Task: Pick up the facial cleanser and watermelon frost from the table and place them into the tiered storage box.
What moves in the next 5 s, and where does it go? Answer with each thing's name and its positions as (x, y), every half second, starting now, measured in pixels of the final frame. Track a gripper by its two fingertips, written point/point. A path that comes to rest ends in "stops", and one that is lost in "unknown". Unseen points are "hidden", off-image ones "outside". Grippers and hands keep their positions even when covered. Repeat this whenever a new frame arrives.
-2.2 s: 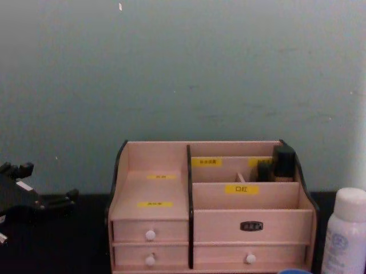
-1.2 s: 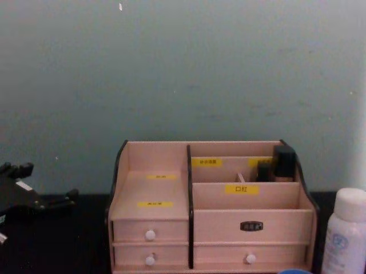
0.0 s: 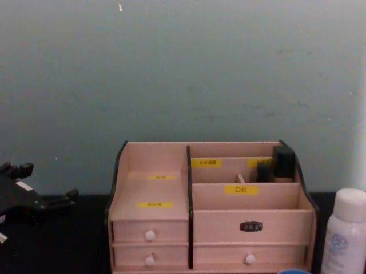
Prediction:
white spray bottle: (345, 245) (345, 245) (345, 245) (345, 245) (345, 245) (346, 244) (348, 240) (350, 235) (351, 218) (334, 160) (288, 124)
robot's right gripper: outside outside (348, 222)/outside (335, 232)/outside (326, 239)/(361, 219) (325, 240)/(361, 220) (332, 235)/(353, 223) (332, 233)/(354, 221) (343, 208)/(363, 196) (323, 141)/(343, 131) (273, 108)/(293, 101)

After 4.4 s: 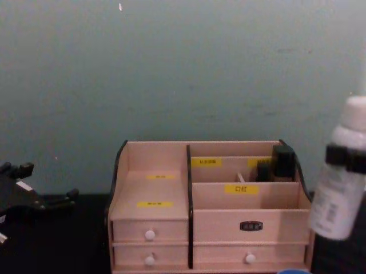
white spray bottle: (344, 168) (296, 127) (258, 114) (242, 122) (230, 132) (226, 147) (226, 160) (224, 164) stops
robot's right gripper: (331, 151)/(351, 141) (282, 113)/(302, 105) (245, 101)/(265, 95) (225, 112)/(244, 105) (216, 119)/(235, 112) (213, 135)/(232, 127) (213, 149)/(231, 142) (212, 154)/(230, 146) (207, 155)/(236, 143) (209, 152)/(240, 140) (227, 142)/(259, 130)

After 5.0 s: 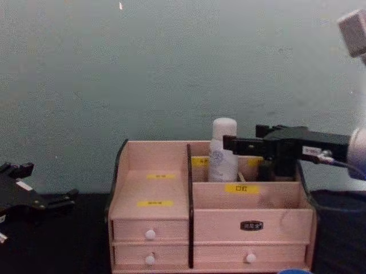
robot's right gripper: (227, 142)/(259, 130) (251, 188)/(282, 168) (268, 249)/(296, 219) outside/(296, 255) outside/(298, 266) outside/(299, 269) outside/(302, 269) outside/(303, 268) outside/(303, 268) outside/(302, 269) outside/(298, 273)

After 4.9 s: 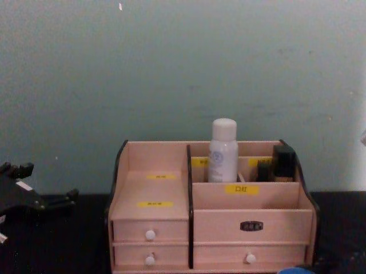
frosted jar with blue lid: (296, 272) (296, 272) (298, 271) (293, 262) (258, 208) (212, 169) (180, 157) (158, 156) (157, 172) (157, 175) (157, 177)
robot's right gripper: outside/(298, 273) outside/(298, 273) outside/(299, 273) (280, 266)/(297, 238) (246, 203)/(263, 178) (193, 159)/(213, 138) (158, 143)/(180, 127) (143, 151)/(164, 137) (142, 166)/(163, 153) (141, 170)/(162, 157) (138, 174)/(167, 156)

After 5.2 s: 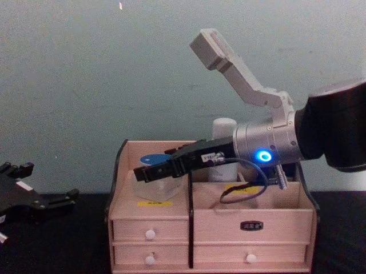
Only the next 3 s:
robot's right gripper: (138, 175)/(167, 156) (137, 159)/(167, 141) (177, 121)/(209, 107) (275, 109)/(311, 100) (322, 135)/outside (328, 165)/outside (326, 184)/outside

